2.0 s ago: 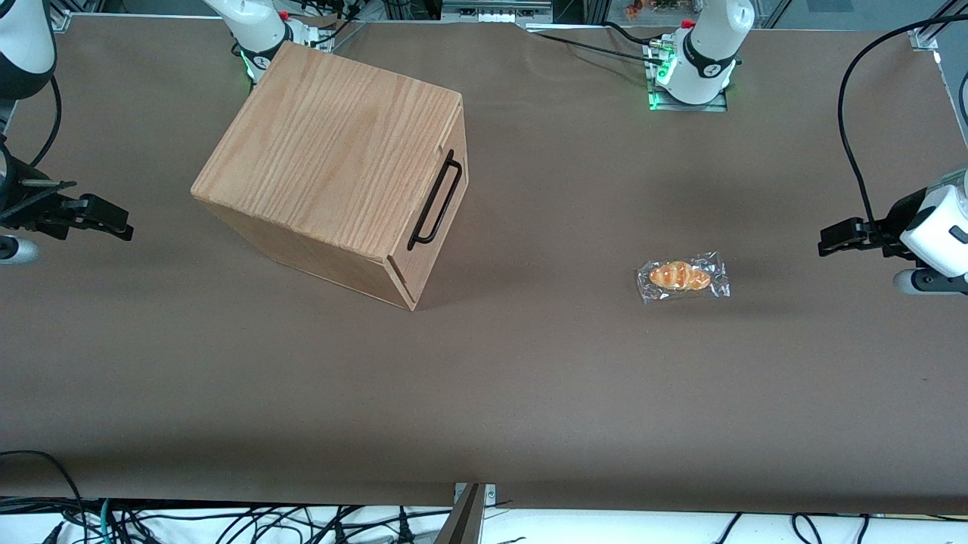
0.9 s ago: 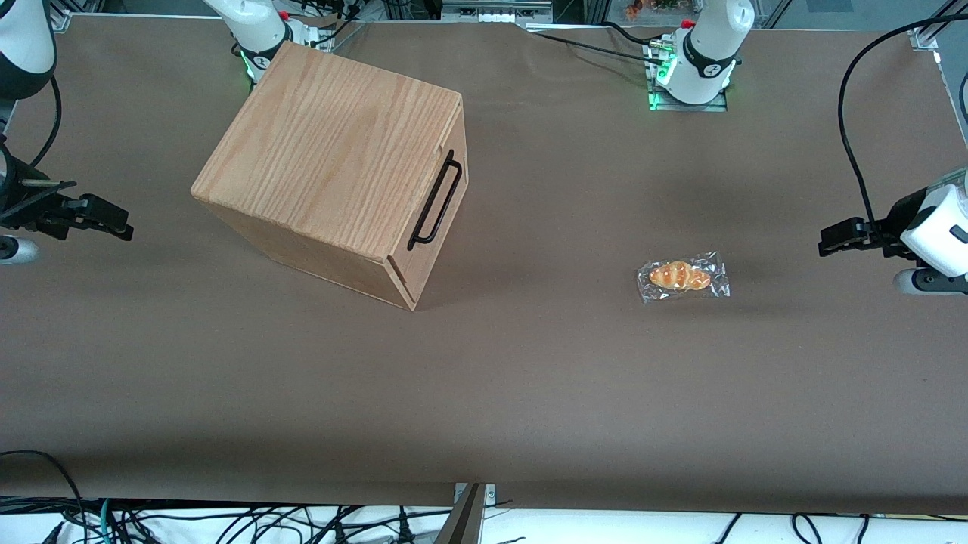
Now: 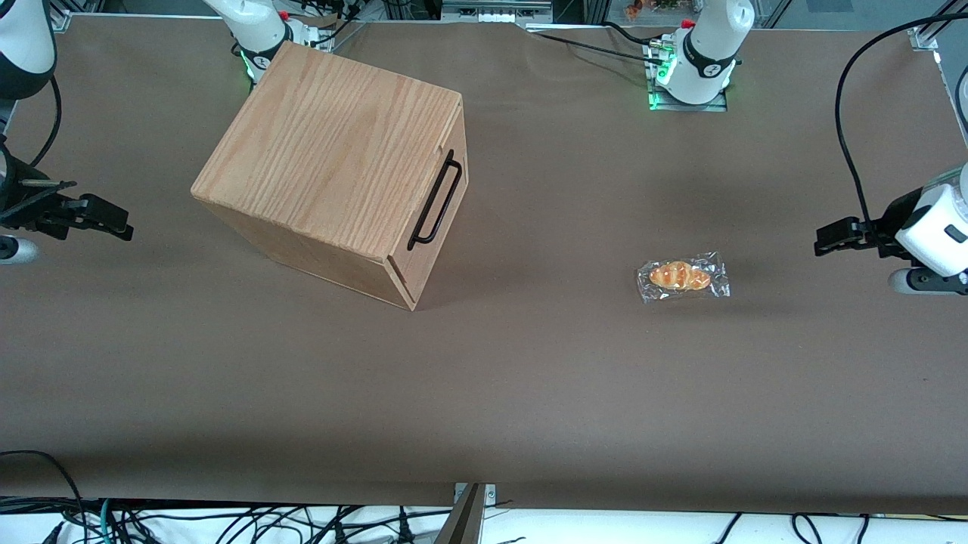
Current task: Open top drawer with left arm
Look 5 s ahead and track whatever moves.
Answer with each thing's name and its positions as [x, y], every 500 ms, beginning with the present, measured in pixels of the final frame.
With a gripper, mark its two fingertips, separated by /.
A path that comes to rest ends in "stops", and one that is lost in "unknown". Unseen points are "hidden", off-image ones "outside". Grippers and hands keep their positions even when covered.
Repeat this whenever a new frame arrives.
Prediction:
gripper: [820, 249]/[880, 250] [773, 245]/[829, 250] [668, 222]/[723, 226] [573, 193]/[627, 195] [517, 192]/[569, 195] [481, 202]/[531, 205] [459, 200]/[508, 205] [446, 204]/[493, 210] [445, 204]/[492, 210] [437, 202]/[484, 209] [437, 202]/[483, 209]

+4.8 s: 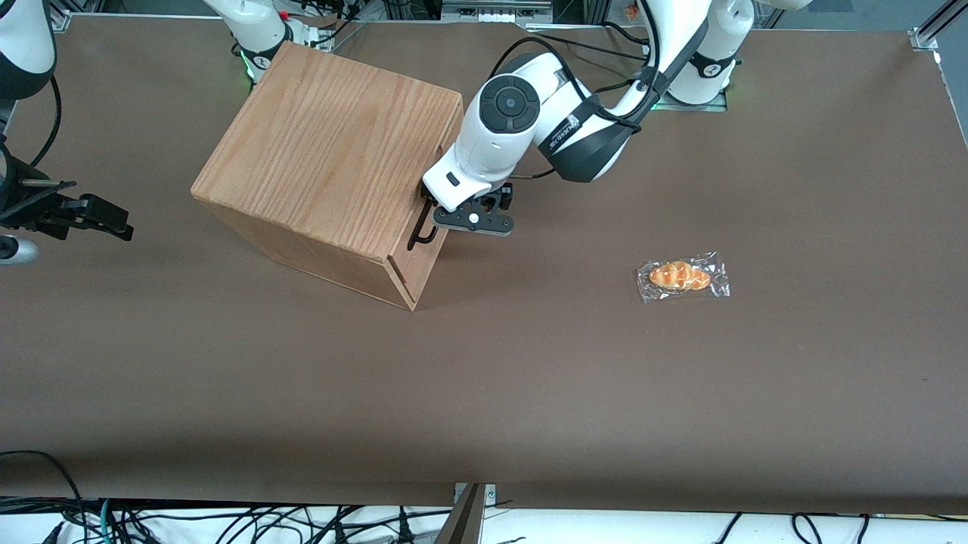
wooden top drawer with black handle: [363, 172] [366, 173] [369, 175] [375, 177] [387, 181] [394, 184] [401, 186] [413, 189] [421, 191] stops
gripper: [437, 202]/[483, 209] [439, 204]/[485, 210] [441, 206]/[487, 212] [451, 216]/[497, 222] [463, 221]/[509, 227] [470, 224]/[515, 230] [478, 228]/[524, 234] [488, 234]/[535, 240] [498, 237]/[545, 244] stops

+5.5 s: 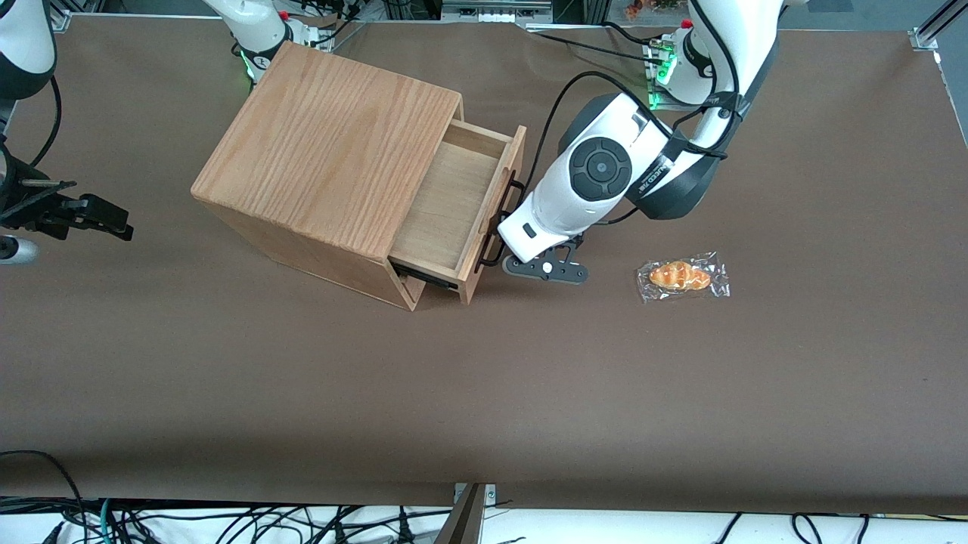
wooden top drawer with black handle: [425, 193] [437, 198] [450, 202] stops
gripper: [504, 238]/[551, 245] [516, 241]/[563, 248] [531, 246]/[578, 253] [534, 244]/[581, 251] [556, 233]/[606, 239] [634, 263]/[686, 260] [736, 281]/[791, 283] [790, 287]/[848, 296] [826, 292]/[885, 301] stops

